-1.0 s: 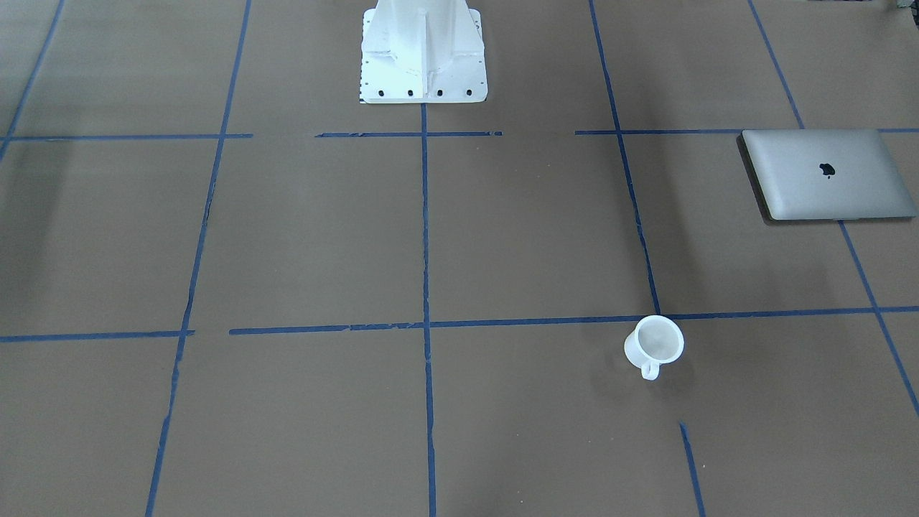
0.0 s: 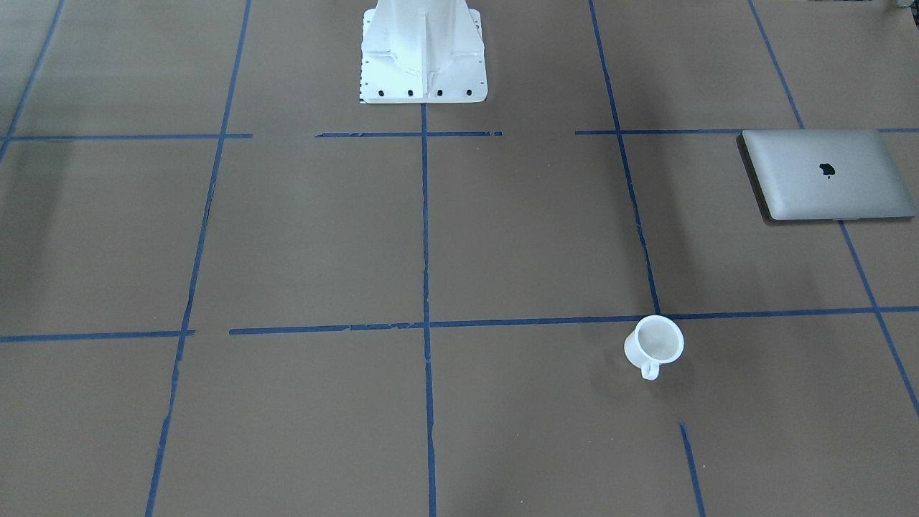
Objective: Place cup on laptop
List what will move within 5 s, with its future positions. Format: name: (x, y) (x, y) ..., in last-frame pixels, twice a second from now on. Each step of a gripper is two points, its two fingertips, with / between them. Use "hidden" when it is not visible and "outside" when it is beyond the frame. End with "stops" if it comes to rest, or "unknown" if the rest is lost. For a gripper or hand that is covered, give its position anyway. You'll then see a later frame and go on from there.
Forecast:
white cup: (653, 345) (653, 345) (653, 345) (653, 345) (653, 345) (656, 344) (688, 342) (721, 339) (780, 292) (857, 216) (872, 182)
robot's left gripper: outside outside/(907, 188) (851, 304)/(792, 280) (743, 375)/(685, 355) (678, 387)/(625, 371) (666, 379)/(619, 367) (646, 376)/(637, 374) (718, 380)/(709, 379) (845, 318)/(835, 317) (885, 229)/(876, 227) (883, 187)/(875, 186)

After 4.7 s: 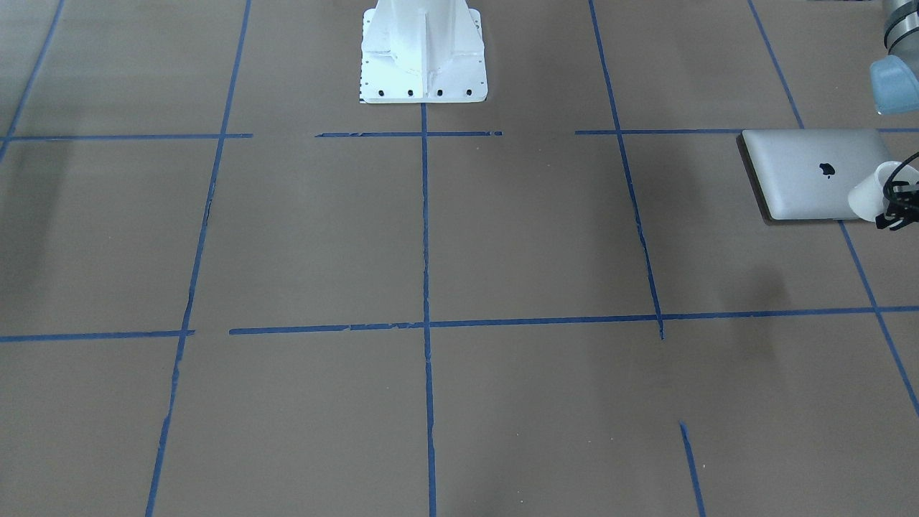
white cup: (882, 192) (868, 177) (855, 162) (847, 156) stops
robot's left gripper: (885, 210)/(876, 209) (882, 180)/(874, 180) (870, 181)/(863, 181) (850, 183)/(843, 183) (852, 183)/(838, 182) (868, 179)/(827, 173) (894, 168)/(850, 158) outside outside stops

